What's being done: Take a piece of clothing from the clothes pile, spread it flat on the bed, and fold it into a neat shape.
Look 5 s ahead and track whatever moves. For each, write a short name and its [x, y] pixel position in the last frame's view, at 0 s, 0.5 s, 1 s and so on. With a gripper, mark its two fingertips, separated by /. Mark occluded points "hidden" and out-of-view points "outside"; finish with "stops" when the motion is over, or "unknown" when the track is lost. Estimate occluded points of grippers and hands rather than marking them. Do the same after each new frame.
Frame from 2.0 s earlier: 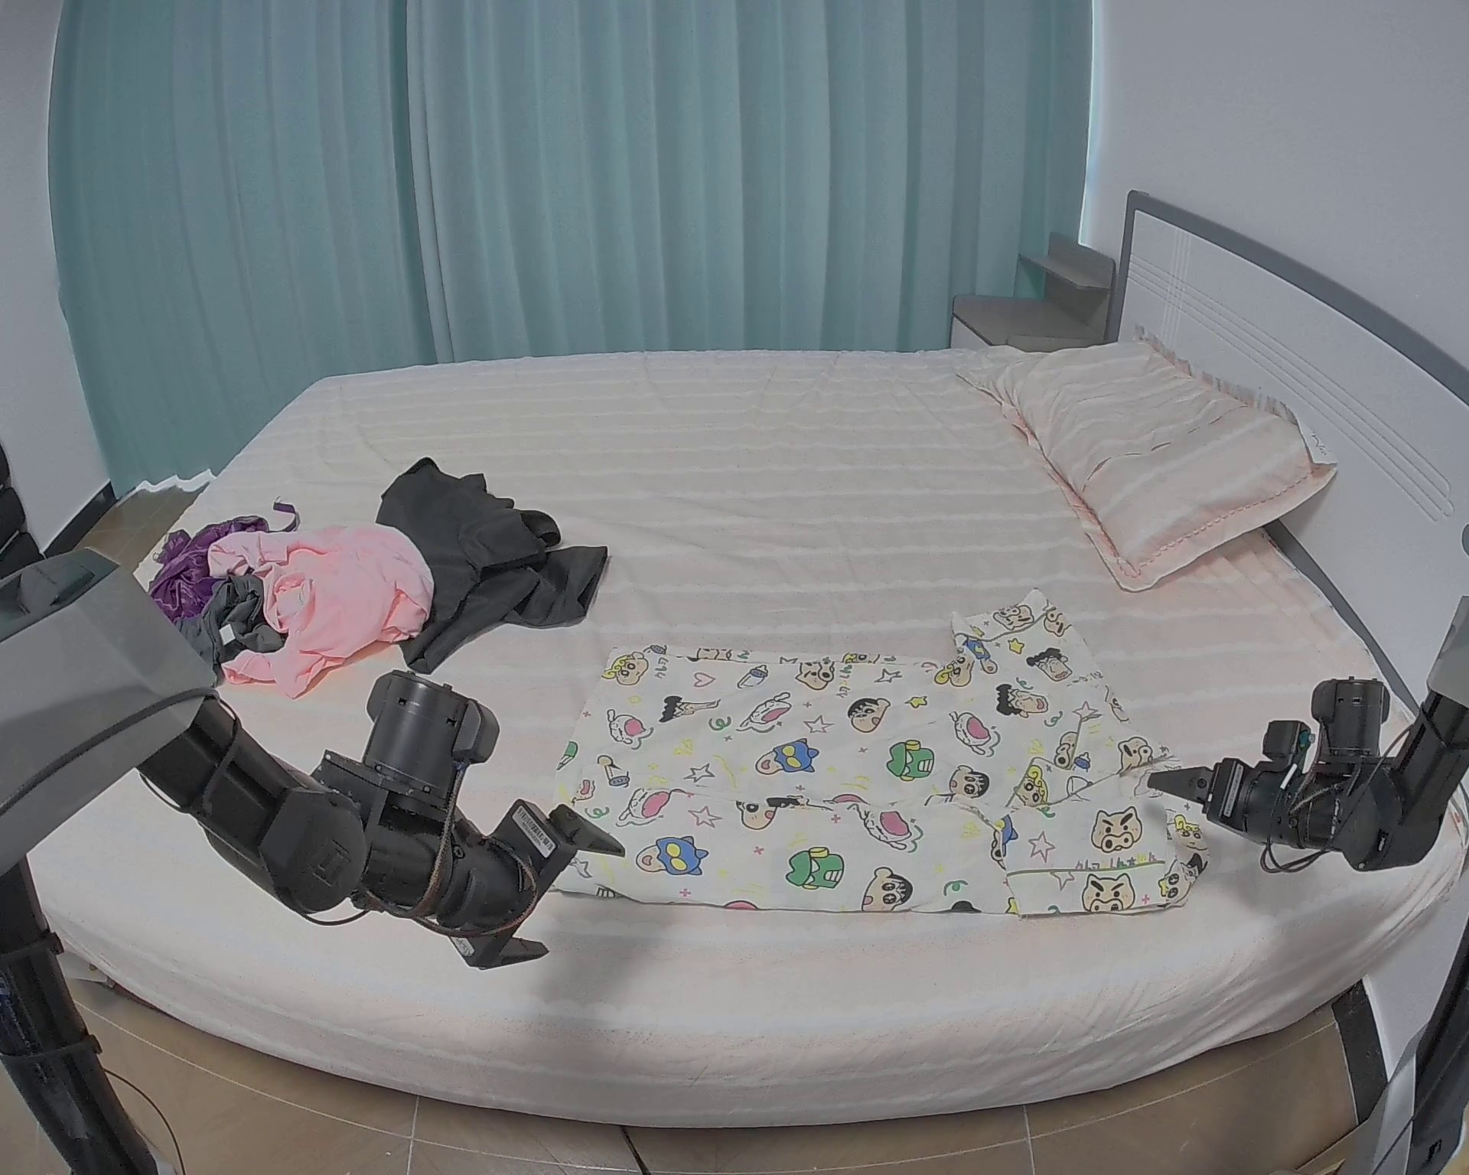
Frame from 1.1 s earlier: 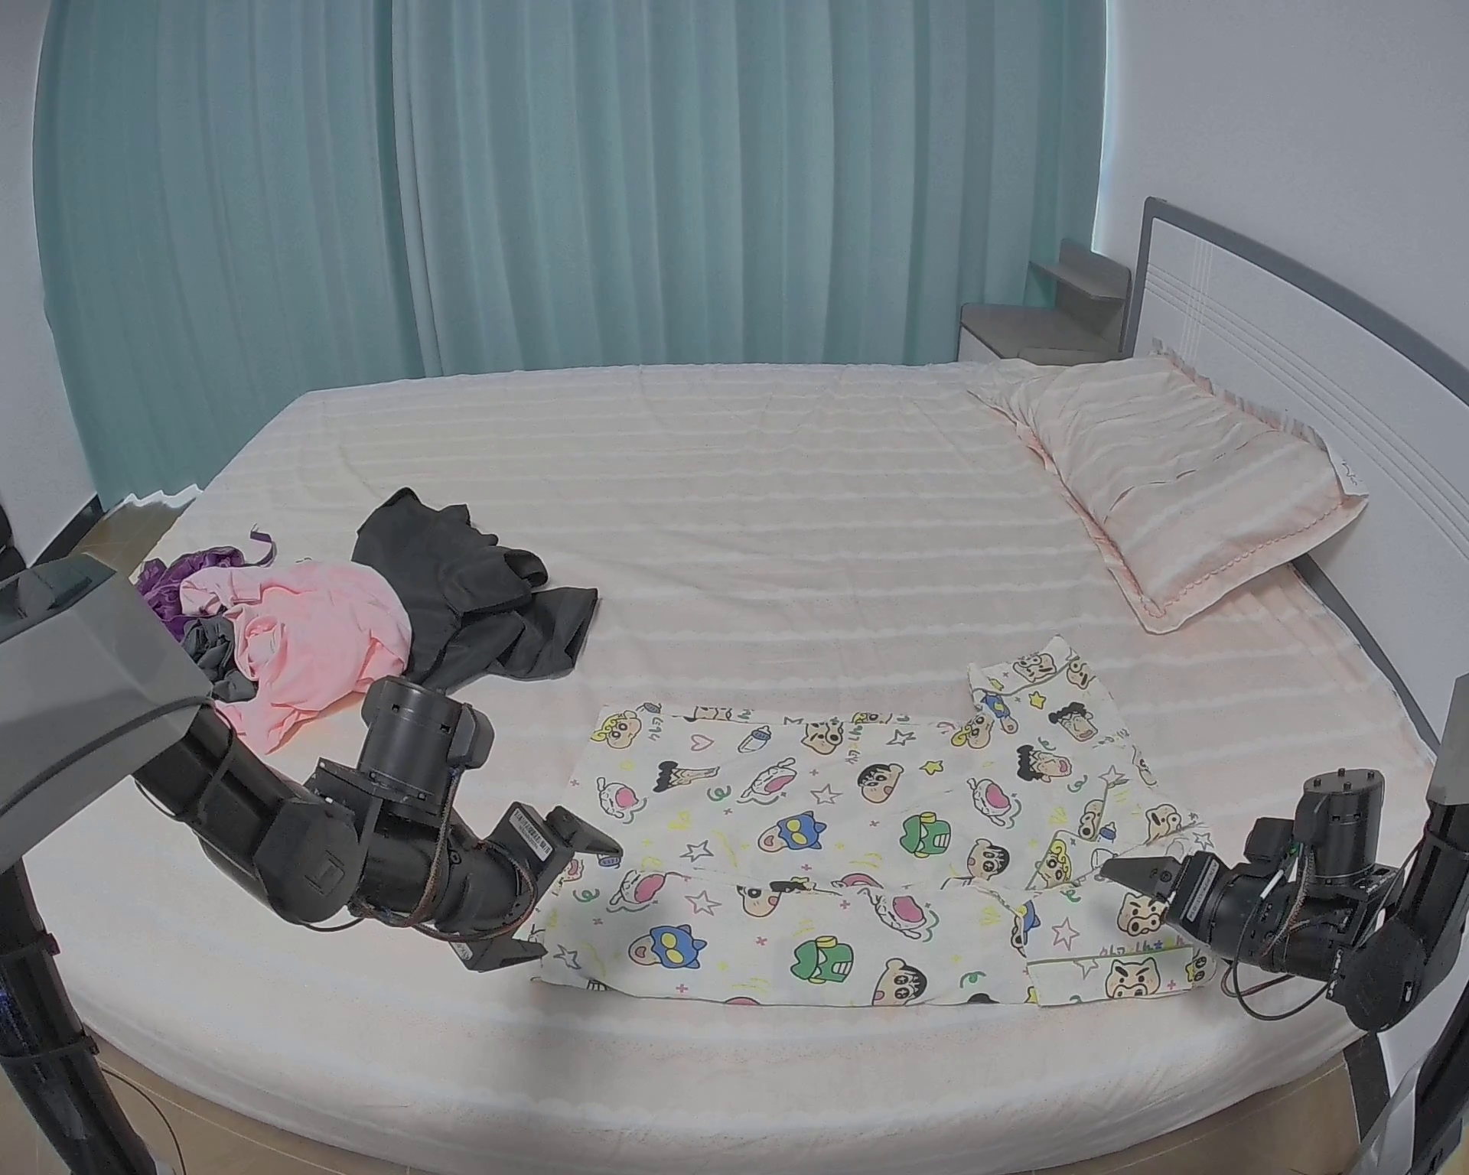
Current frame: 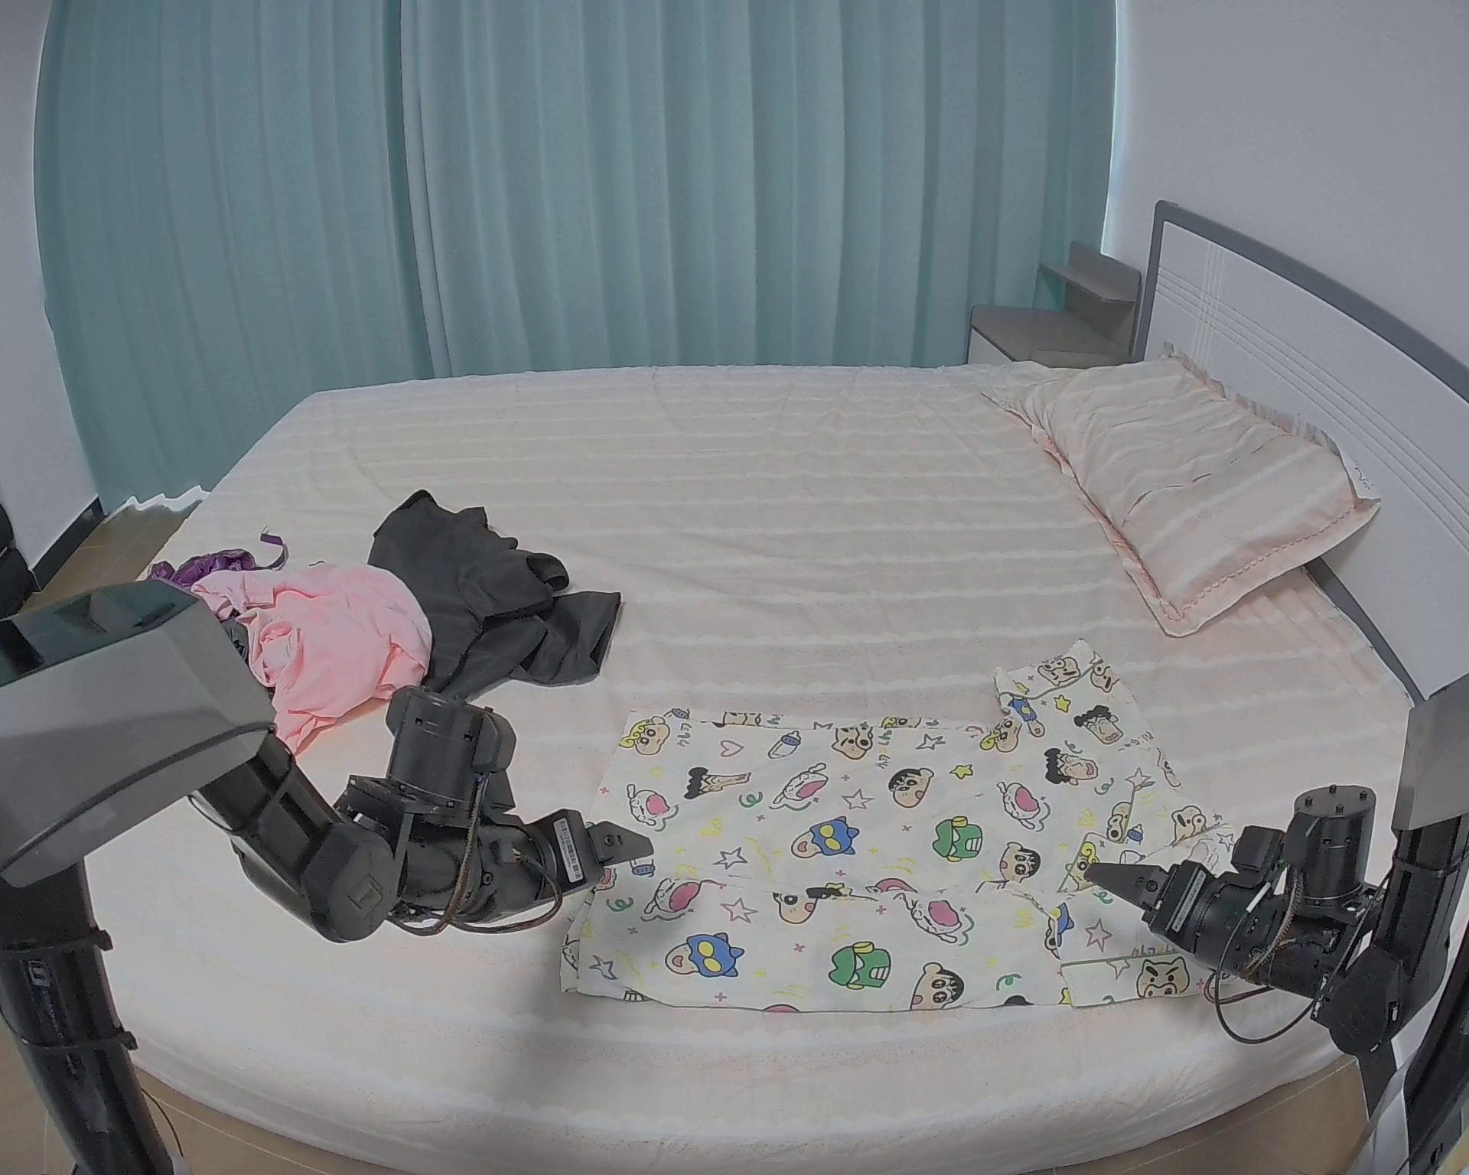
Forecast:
robot's left gripper: [551, 887]/[646, 849] [574, 900]/[669, 888] [572, 912]/[668, 900] [592, 916]/[655, 909] [593, 952]/[597, 952] [567, 967]/[598, 965] [539, 889]/[634, 859] [564, 884]/[658, 857] [577, 901]/[672, 878] [625, 893]/[629, 892] [620, 890]/[624, 889]
robot's right gripper: [1091, 871]/[1147, 913] [1088, 872]/[1144, 914] [1088, 872]/[1143, 915] [1088, 872]/[1144, 915] [1089, 871]/[1144, 914] [1089, 872]/[1144, 914] [1092, 869]/[1148, 912] [1098, 867]/[1156, 910] [1098, 868]/[1157, 911] [1151, 847]/[1219, 866] [1174, 857]/[1234, 863]

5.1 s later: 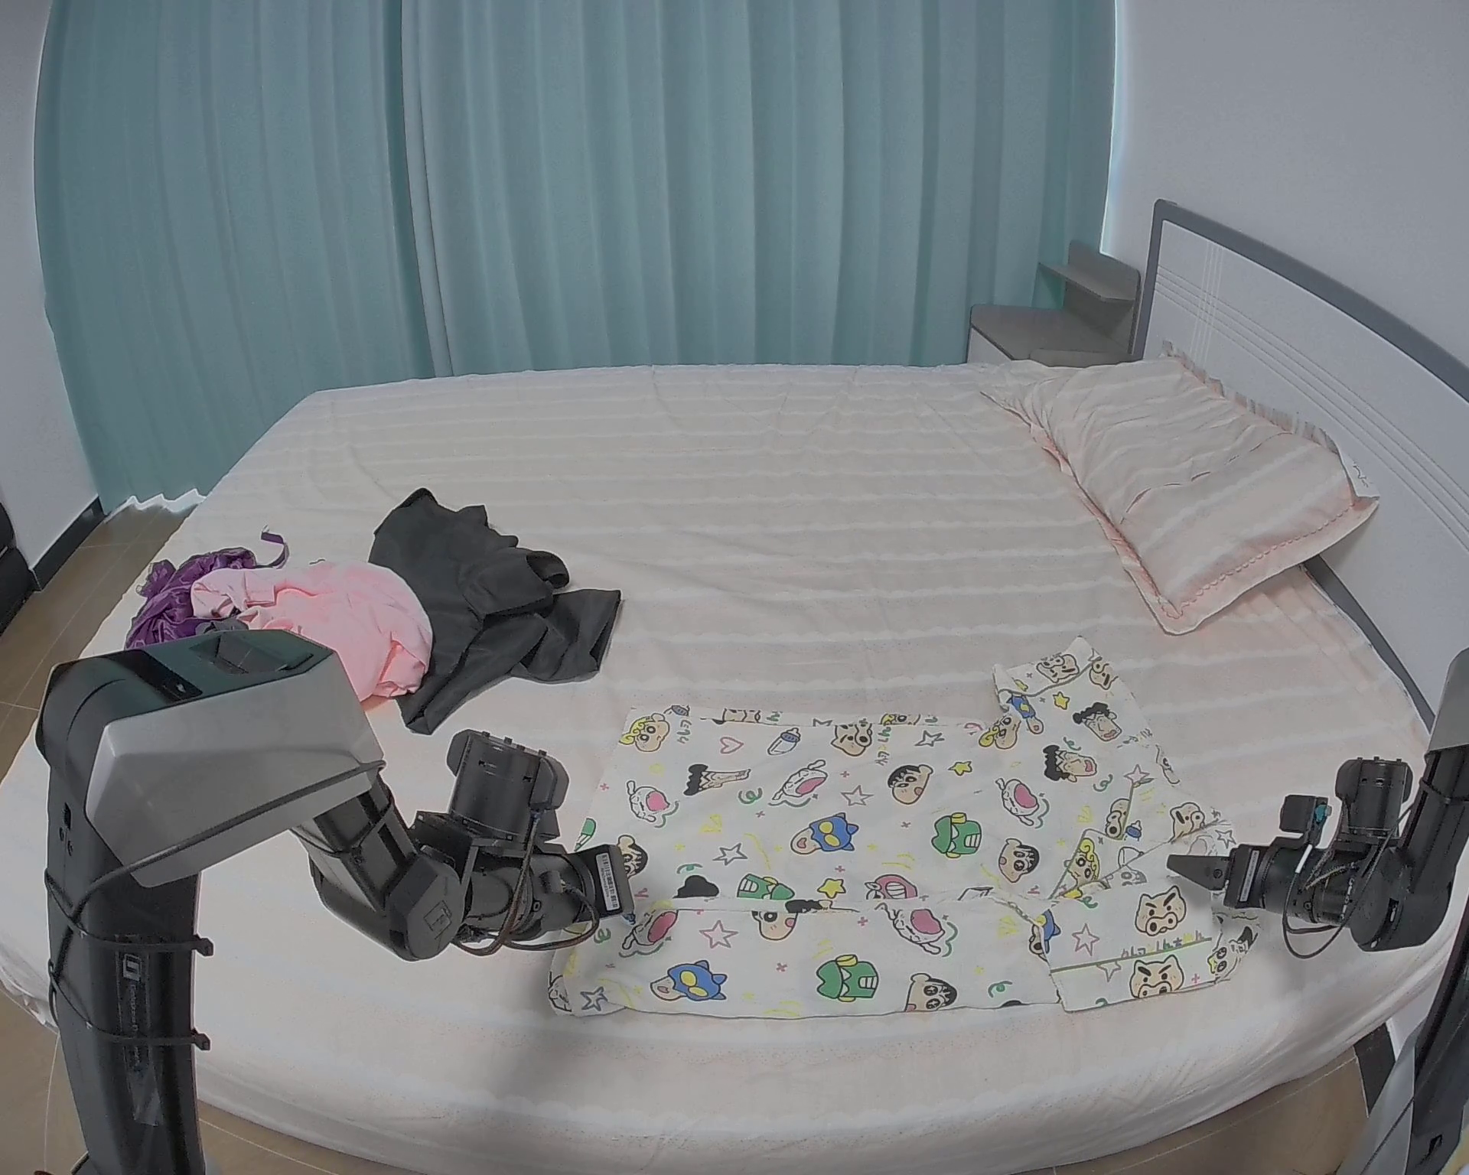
white cartoon-print shirt: [907, 861] [907, 861] [907, 857] [907, 853] [907, 851] [907, 851] [902, 854] [880, 866] [858, 878] [837, 890] [824, 900]
robot's left gripper: [620, 890]/[624, 889] [620, 891]/[624, 890] [614, 884]/[618, 883] [604, 869]/[608, 868] [591, 866]/[594, 865] [550, 882]/[633, 852] [500, 868]/[586, 820] [493, 884]/[578, 830] [519, 898]/[607, 845] [515, 847]/[598, 790] [498, 724]/[580, 676]
robot's right gripper: [1171, 860]/[1228, 863] [1146, 894]/[1197, 890] [1176, 864]/[1178, 864] [1180, 837]/[1182, 838] [1176, 841]/[1178, 841] [1157, 837]/[1190, 841] [1206, 799]/[1253, 815] [1224, 793]/[1271, 809] [1215, 792]/[1262, 807] [1202, 794]/[1250, 809] [1174, 788]/[1223, 808]

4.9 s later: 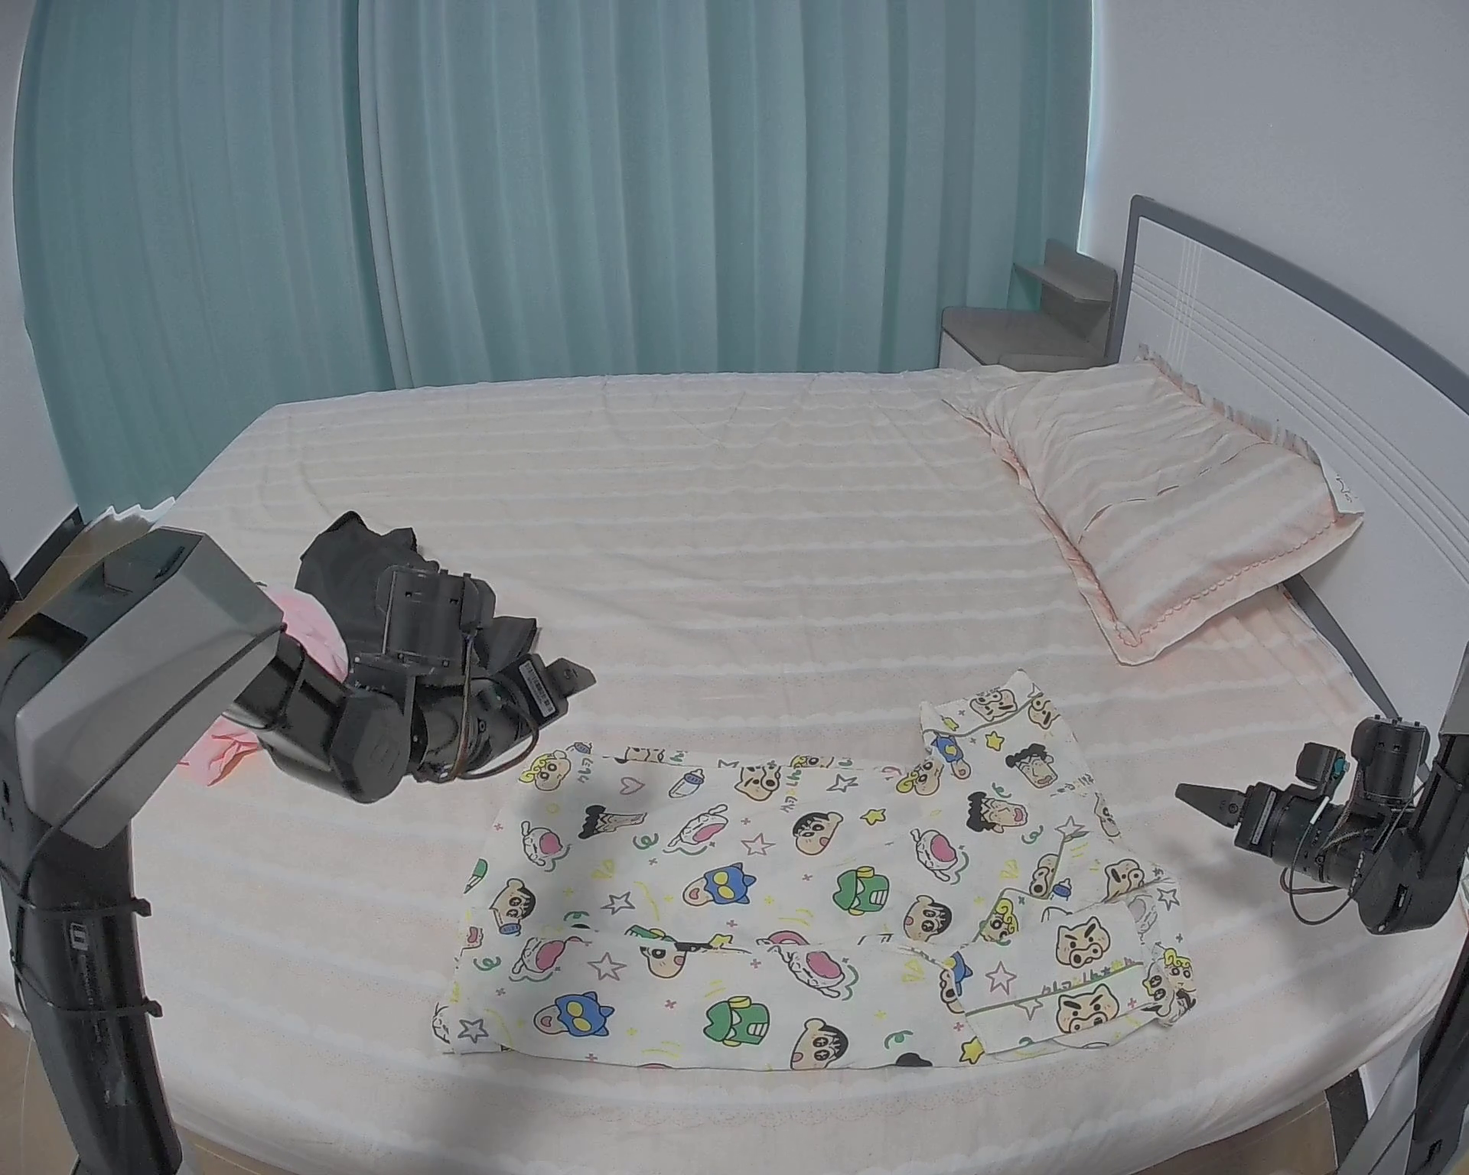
robot's left gripper: [501, 734]/[584, 682] [495, 743]/[571, 703] [527, 762]/[604, 726] [561, 749]/[579, 740] [551, 735]/[554, 733] [538, 718]/[541, 715] [546, 721]/[549, 719] [542, 709]/[546, 707] [531, 684]/[534, 682] [528, 669]/[532, 666] [528, 684]/[531, 682]
robot's right gripper: [1181, 790]/[1229, 809] [1161, 798]/[1211, 820] [1159, 806]/[1209, 828] [1149, 789]/[1200, 809] [1083, 744]/[1139, 766] [1036, 712]/[1098, 735] [994, 734]/[1037, 747] [1034, 715]/[1036, 716] [1046, 699]/[1048, 700] [1051, 686]/[1054, 688] [1056, 701]/[1058, 702]

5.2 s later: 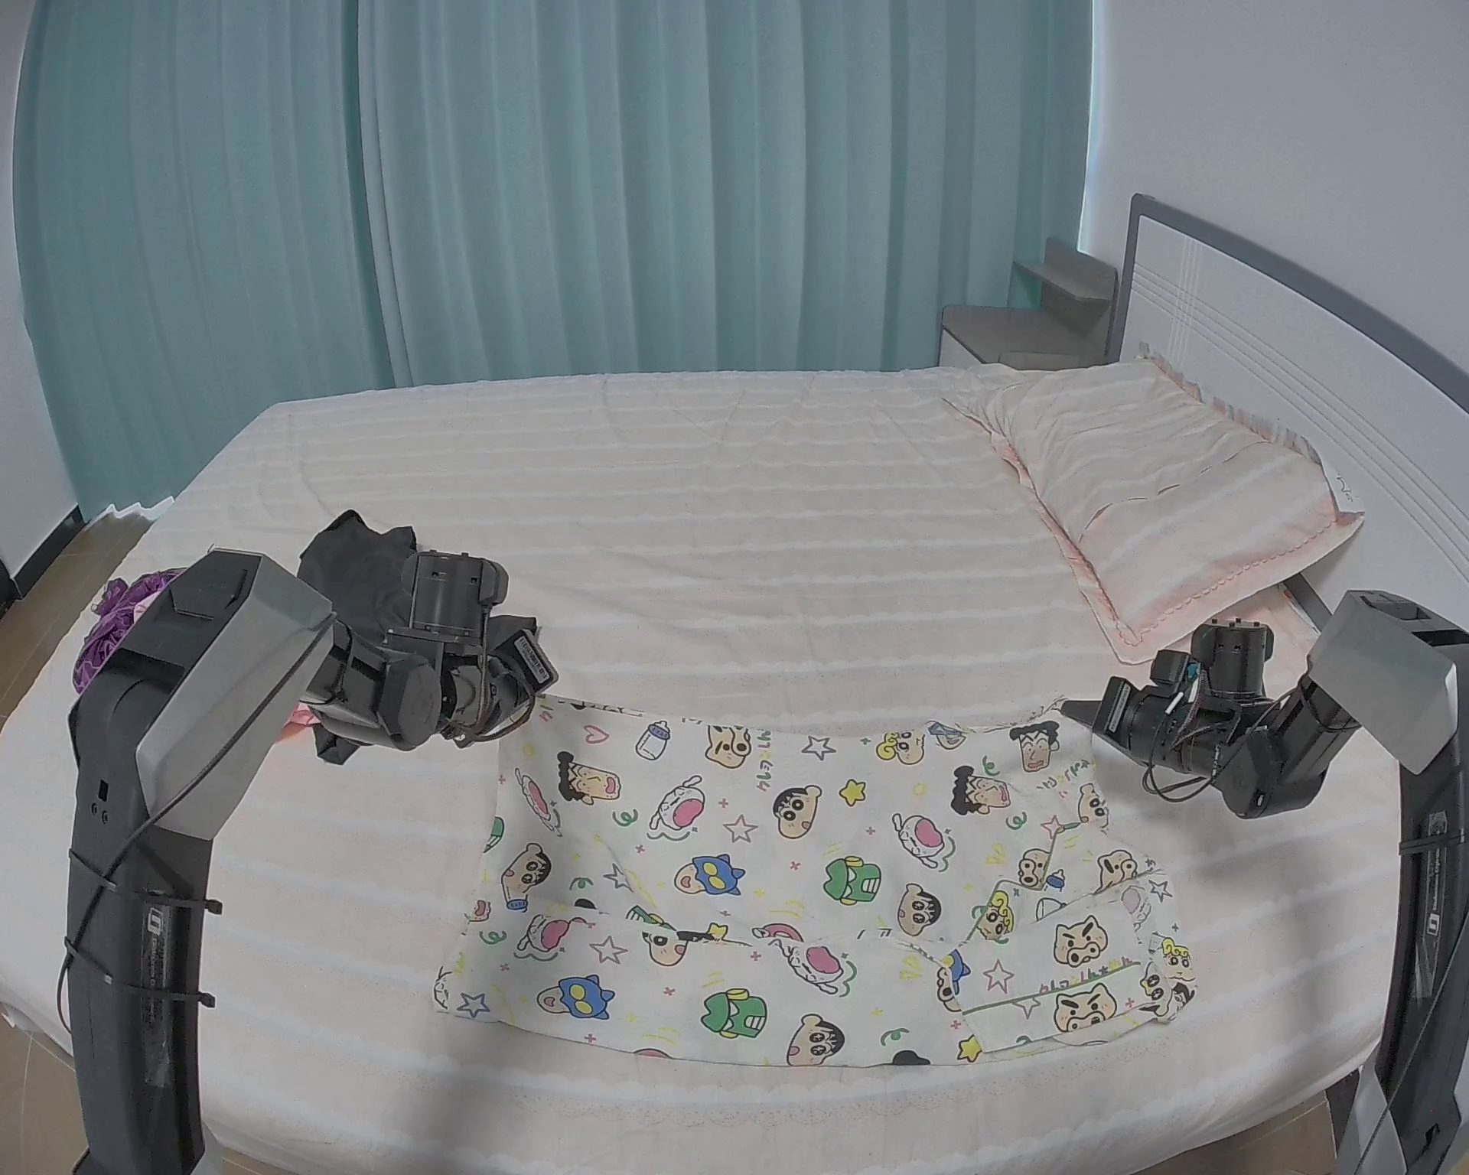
white cartoon-print shirt: [815, 881] [818, 906] [821, 931] [822, 943] stops
robot's left gripper: [523, 688]/[527, 686] [506, 758]/[509, 755] [491, 840]/[495, 838] [469, 923]/[537, 901] [414, 925]/[498, 875] [411, 878]/[456, 790] [405, 882]/[447, 793] [406, 883]/[449, 795] [408, 885]/[451, 797] stops
robot's right gripper: [1067, 707]/[1069, 708] [1093, 753]/[1095, 754] [1114, 852]/[1116, 852] [1100, 879]/[1135, 885] [1111, 858]/[1163, 878] [1077, 863]/[1135, 884] [1099, 879]/[1104, 880] [1125, 887]/[1130, 889] [1128, 828]/[1187, 854] [1039, 821]/[1105, 853] [1053, 807]/[1114, 848]

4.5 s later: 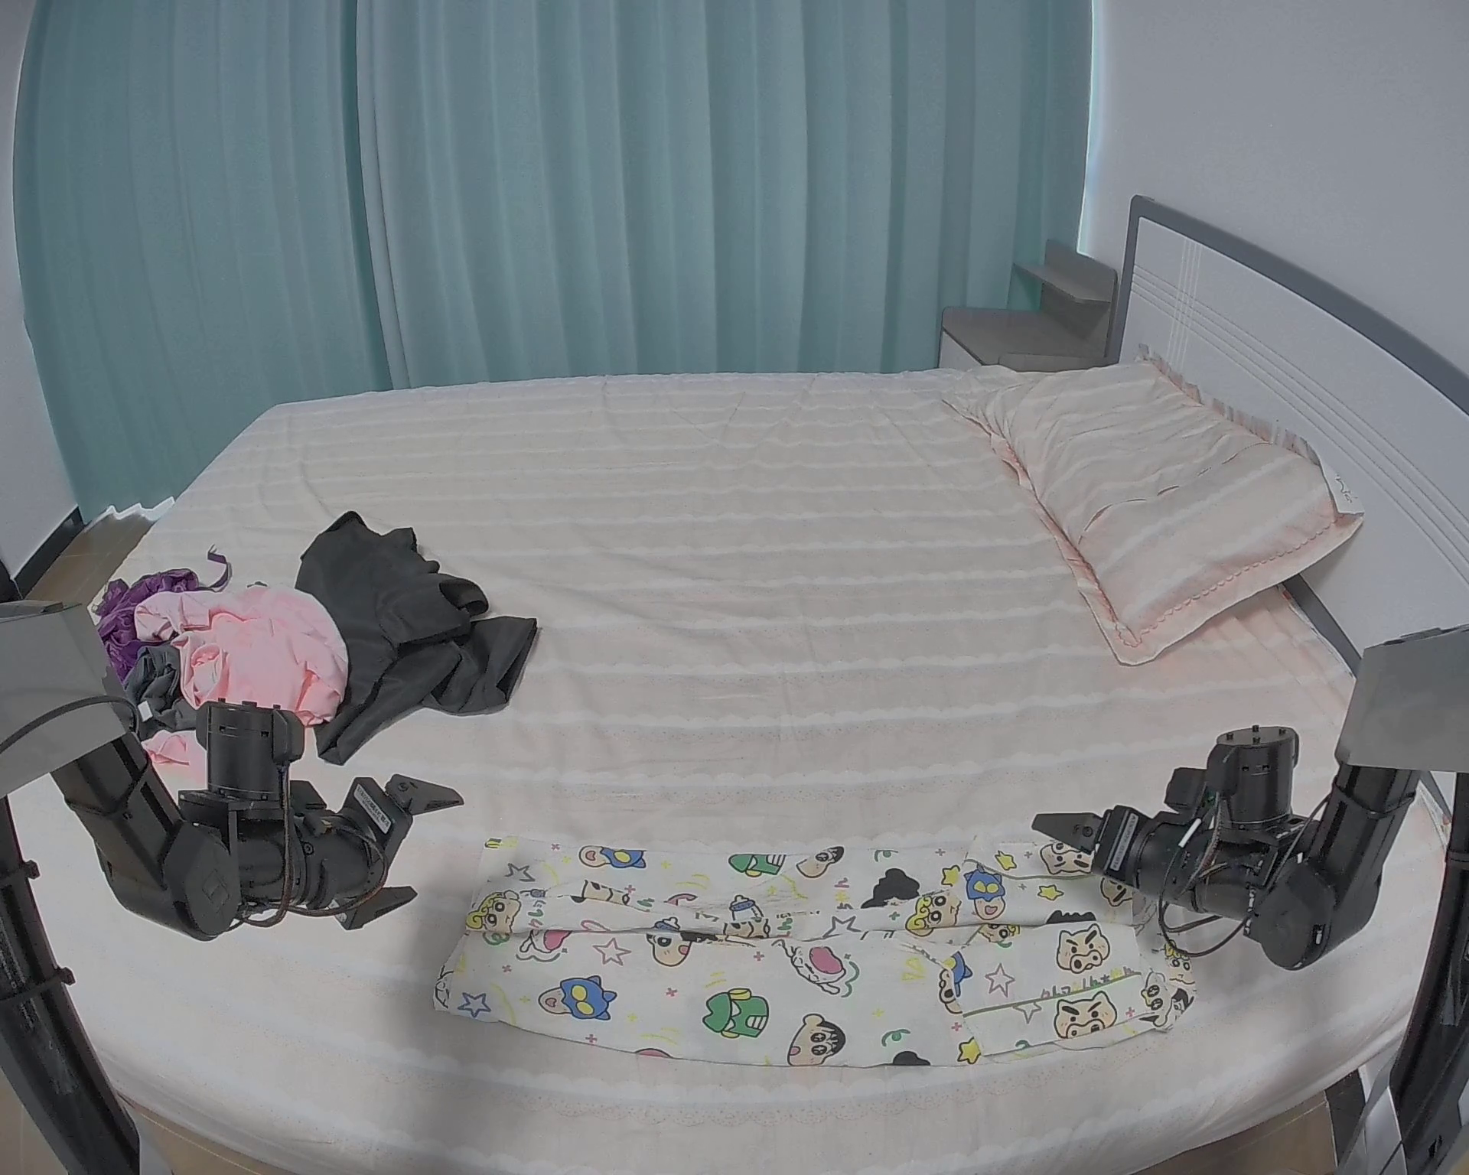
white cartoon-print shirt: [826, 946] [826, 946] [826, 946] [840, 921] [856, 904] [909, 909] stops
robot's left gripper: [413, 888]/[458, 801] [415, 890]/[459, 803] [429, 905]/[480, 823] [434, 906]/[485, 824] [433, 898]/[483, 815] [459, 896]/[515, 816] [552, 847]/[638, 808] [584, 860]/[671, 839] [623, 868]/[630, 867] [602, 890]/[606, 889] [591, 939]/[595, 939]
robot's right gripper: [1039, 821]/[1105, 853] [1053, 807]/[1114, 848] [1073, 796]/[1120, 861] [1067, 798]/[1114, 864] [1070, 788]/[1116, 854] [1070, 784]/[1116, 851] [1066, 785]/[1113, 851] stops

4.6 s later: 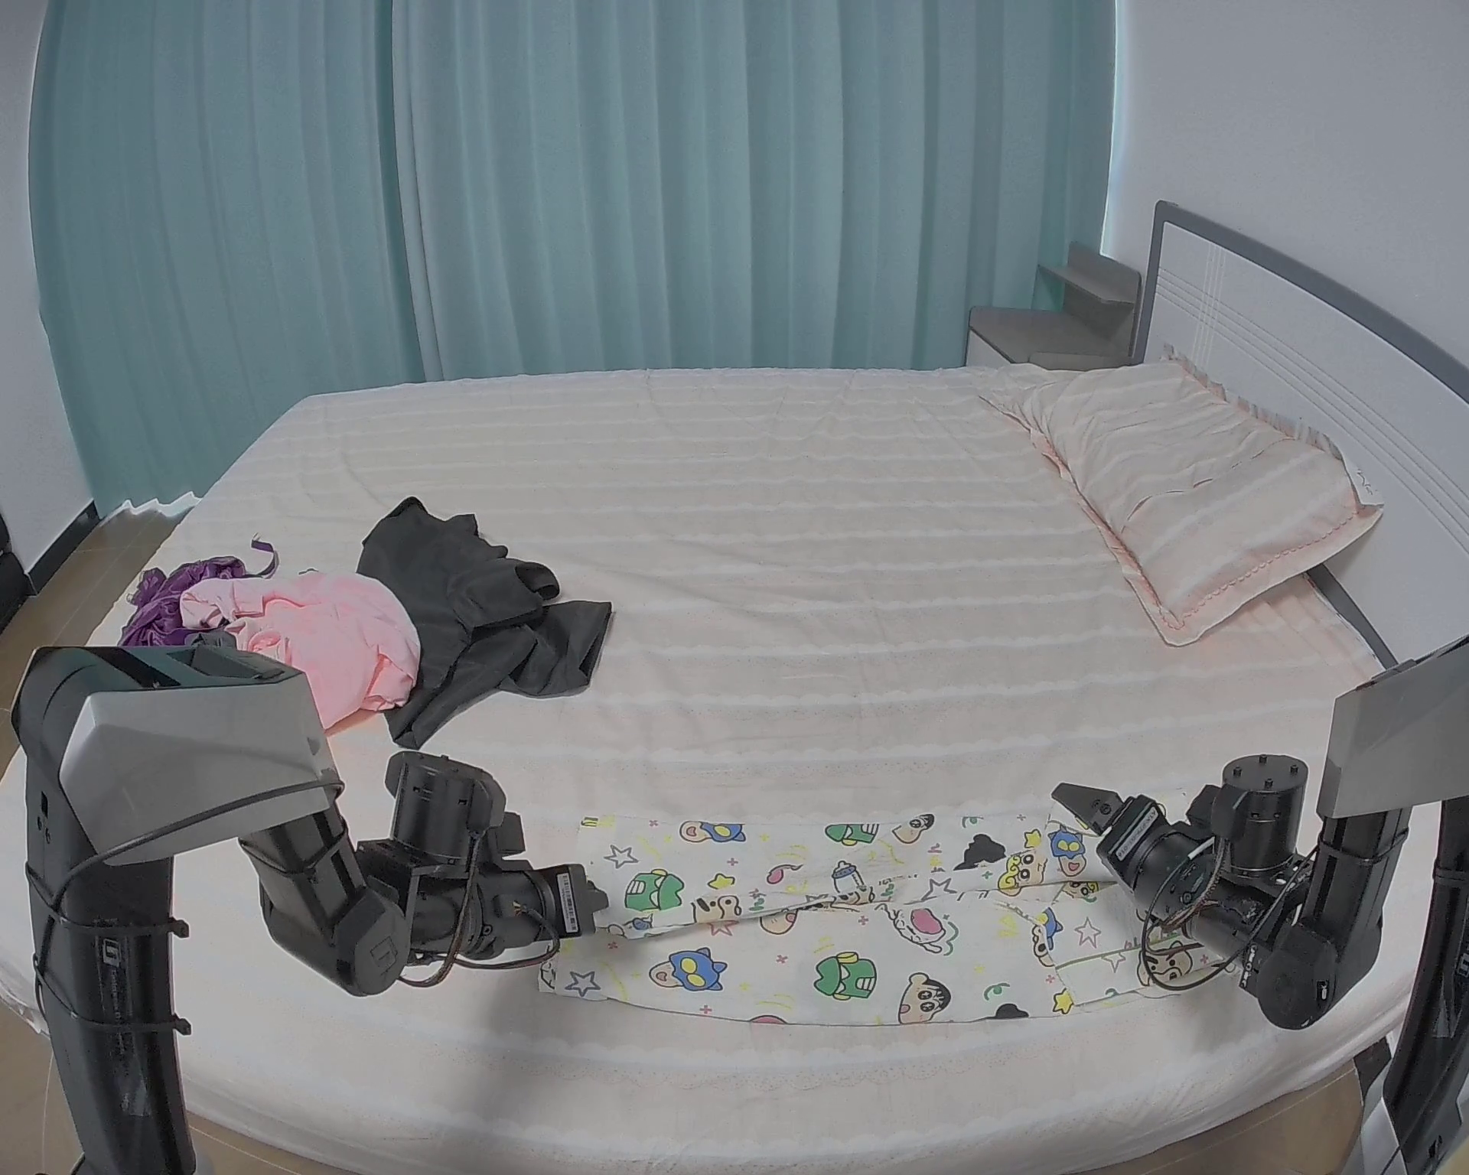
robot's left gripper: [600, 899]/[604, 899] [588, 940]/[595, 940] [535, 918]/[622, 898] [563, 857]/[642, 814] [561, 874]/[643, 840] [573, 873]/[657, 844] [604, 855]/[607, 854] [597, 842]/[600, 841] [543, 868]/[630, 833] [556, 923]/[646, 876] [589, 924]/[685, 887]

